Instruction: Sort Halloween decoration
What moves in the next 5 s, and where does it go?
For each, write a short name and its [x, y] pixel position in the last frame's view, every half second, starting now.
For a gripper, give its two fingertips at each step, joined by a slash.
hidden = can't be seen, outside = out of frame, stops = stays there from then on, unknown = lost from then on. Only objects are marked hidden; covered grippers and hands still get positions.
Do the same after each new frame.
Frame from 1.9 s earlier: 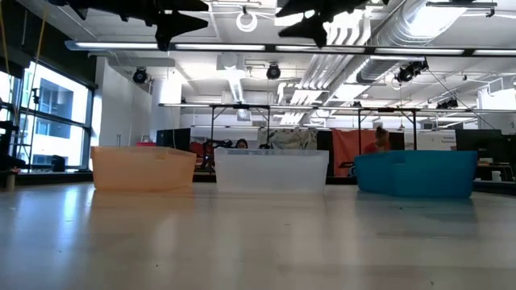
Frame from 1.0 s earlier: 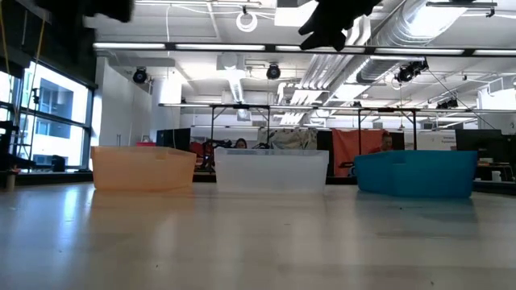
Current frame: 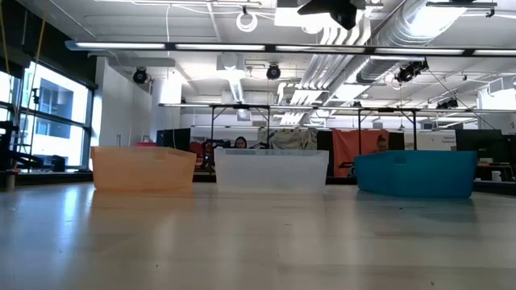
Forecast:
robot's left gripper: outside outside outside outside outside outside outside outside outside [234, 0]/[234, 0] [254, 77]/[254, 77]
robot's right gripper: outside/[301, 12] outside/[303, 16] [308, 0]/[310, 24] [310, 8]/[311, 28] [311, 10]/[313, 30] [310, 14]/[313, 33] [309, 17]/[313, 34] [310, 17]/[313, 34] outside/[292, 1] outside outside

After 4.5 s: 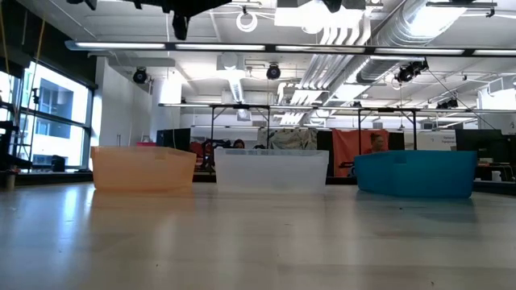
robot's left gripper: [234, 0]/[234, 0] [254, 77]/[254, 77] [268, 170]/[268, 170] [265, 175]/[266, 175] [262, 127]/[271, 121] outside outside outside [216, 26]/[224, 15] [214, 41]/[222, 32] [216, 48]/[223, 38]
robot's right gripper: outside outside outside outside outside outside outside [283, 15]/[294, 36] [286, 126]/[299, 138] [276, 156]/[289, 168] [279, 166]/[289, 170]

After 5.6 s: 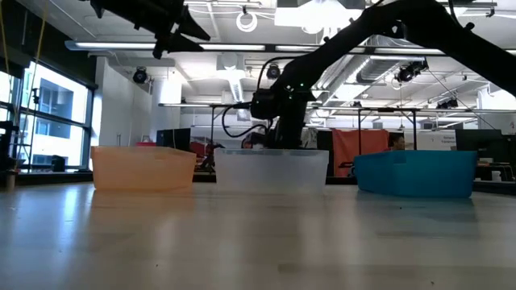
robot's left gripper: [204, 49]/[210, 40] [203, 49]/[209, 40] [198, 54]/[204, 45] [197, 54]/[203, 46] [197, 54]/[204, 45] [197, 54]/[204, 45] [197, 54]/[204, 45] [197, 55]/[203, 46] stops
robot's right gripper: [273, 183]/[284, 185] [279, 179]/[281, 180] [282, 153]/[282, 153] [275, 166]/[283, 170] [270, 174]/[284, 179] [276, 182]/[284, 184] [281, 177]/[282, 178] [276, 154]/[278, 156] [271, 151]/[279, 156] [248, 162]/[256, 167] [258, 176]/[266, 178]

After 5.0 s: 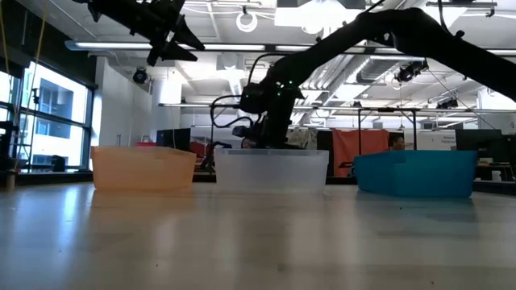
robot's left gripper: [197, 59]/[204, 50] [197, 59]/[204, 50] [237, 101]/[237, 100] [251, 164]/[251, 164] [248, 179]/[248, 179] [231, 184]/[231, 184] [211, 176]/[211, 176] [233, 169]/[233, 169] [229, 180]/[229, 180] [233, 158]/[233, 158] [227, 168]/[227, 168]
robot's right gripper: [258, 176]/[266, 178] [273, 172]/[274, 172] [303, 107]/[303, 108] [303, 86]/[303, 86] [299, 84]/[300, 84] [299, 84]/[299, 84] [296, 82]/[296, 82] [294, 81]/[294, 81] stops

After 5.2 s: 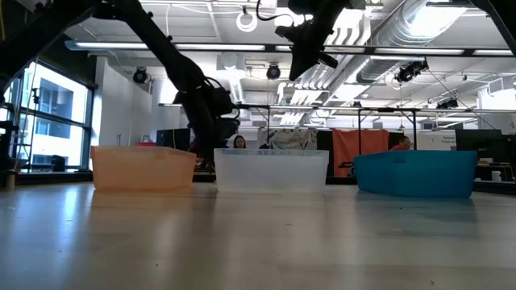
robot's left gripper: [223, 172]/[223, 172] [219, 180]/[219, 180] [216, 177]/[216, 177] [213, 173]/[213, 173] [218, 175]/[218, 175] [223, 180]/[223, 180] [232, 165]/[232, 165] [221, 168]/[221, 168] [213, 169]/[220, 169] [210, 177]/[219, 176] [211, 182]/[215, 182]

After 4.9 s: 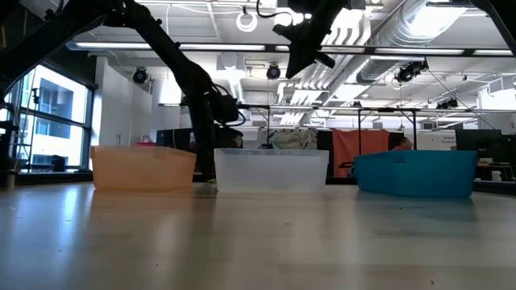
pale green toy spider: [214, 181] [217, 156] [229, 114] [237, 62] [250, 47] [254, 31] [253, 27] stops
robot's left gripper: [211, 182]/[218, 182] [211, 160]/[212, 160] [234, 112]/[234, 112] [242, 55]/[242, 55] [252, 46]/[252, 46] [255, 26]/[255, 26] [255, 21]/[255, 21] stops
robot's right gripper: [287, 78]/[287, 78] [287, 78]/[287, 78] [294, 79]/[294, 79] [290, 55]/[290, 55] [329, 44]/[329, 44] [299, 23]/[299, 23] [279, 21]/[278, 38] [266, 14]/[265, 34] [261, 15]/[261, 34] [261, 24]/[261, 33] [255, 25]/[255, 34]

